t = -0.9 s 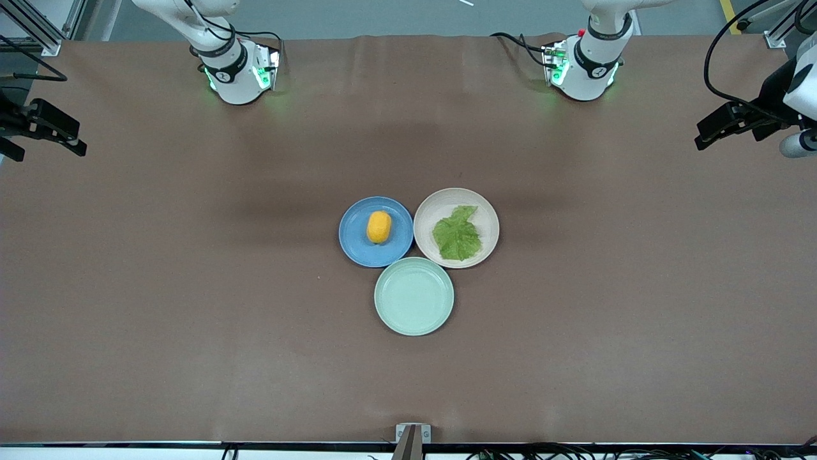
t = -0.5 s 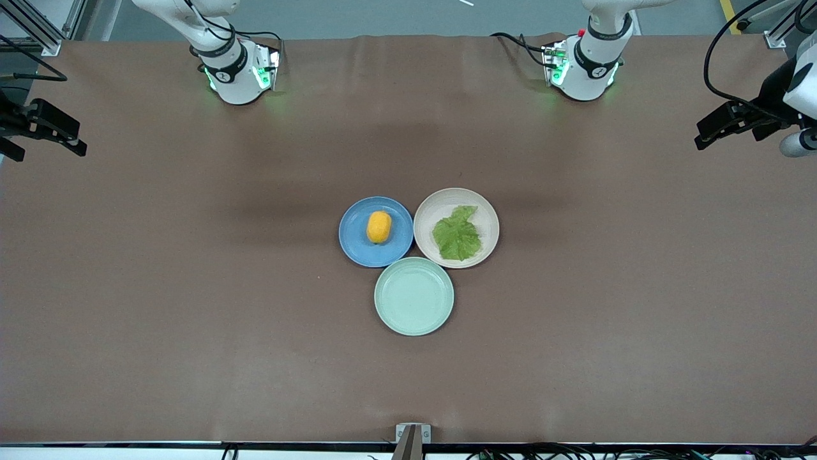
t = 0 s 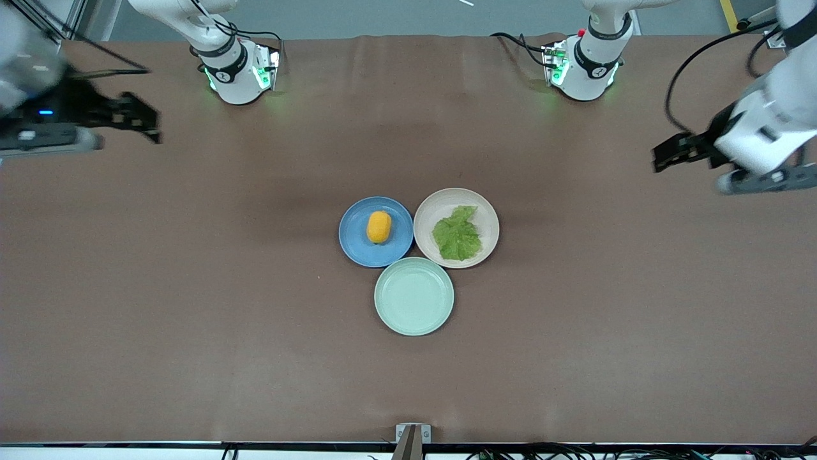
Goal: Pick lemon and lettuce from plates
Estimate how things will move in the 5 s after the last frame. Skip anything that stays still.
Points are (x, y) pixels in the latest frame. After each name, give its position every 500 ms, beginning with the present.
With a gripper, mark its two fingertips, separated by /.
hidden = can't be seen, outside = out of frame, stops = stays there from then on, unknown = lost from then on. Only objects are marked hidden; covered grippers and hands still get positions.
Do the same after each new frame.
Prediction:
yellow lemon: (379, 227) (379, 227) (379, 227) (379, 227) (379, 227) (379, 228) (378, 229) (331, 216) (265, 206) (163, 244) (181, 256)
green lettuce leaf: (457, 234) (457, 234) (457, 234) (457, 234) (457, 234) (459, 233) (460, 232) (487, 239) (526, 249) (595, 257) (586, 267)
robot's left gripper: (658, 168)/(708, 164) (524, 224)/(563, 208) (474, 253)/(498, 227) (454, 254)/(468, 225) (455, 252)/(466, 223) (461, 245)/(469, 221) (465, 239)/(467, 231) (471, 242)/(472, 239) (539, 252)/(540, 249) (605, 261)/(606, 259) (593, 278)/(602, 260)
robot's right gripper: (102, 144)/(156, 139) (264, 166)/(311, 163) (337, 200)/(377, 197) (358, 217)/(394, 215) (358, 223)/(392, 224) (359, 228)/(392, 232) (368, 230)/(389, 232) (365, 230)/(387, 232) (241, 208)/(269, 208) (152, 248)/(176, 247) (170, 259)/(192, 258)

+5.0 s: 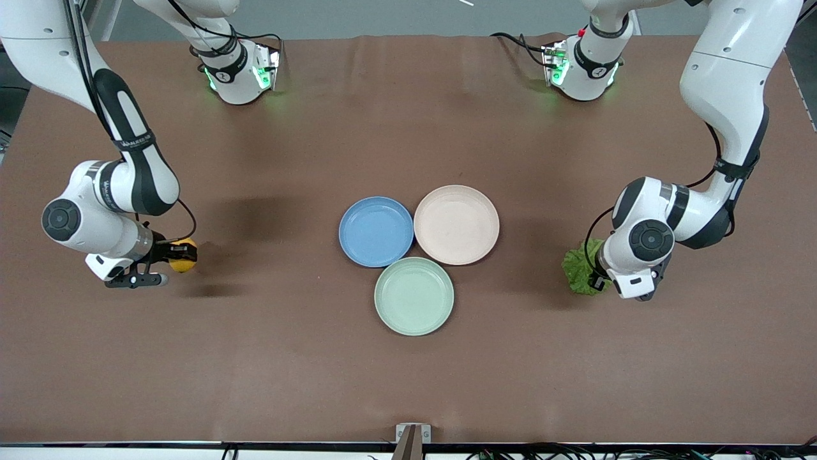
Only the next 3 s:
robot's left gripper: (594, 277)/(602, 260) (582, 278)/(603, 246) (607, 258)/(641, 229) (621, 225)/(663, 199) (682, 176)/(731, 159) (708, 151)/(764, 144) (707, 161)/(762, 154)
robot's right gripper: (170, 259)/(192, 258) (176, 263)/(197, 262) (158, 256)/(191, 254) (101, 172)/(149, 170) (59, 151)/(114, 149) (56, 167)/(111, 164) (55, 176)/(110, 174)

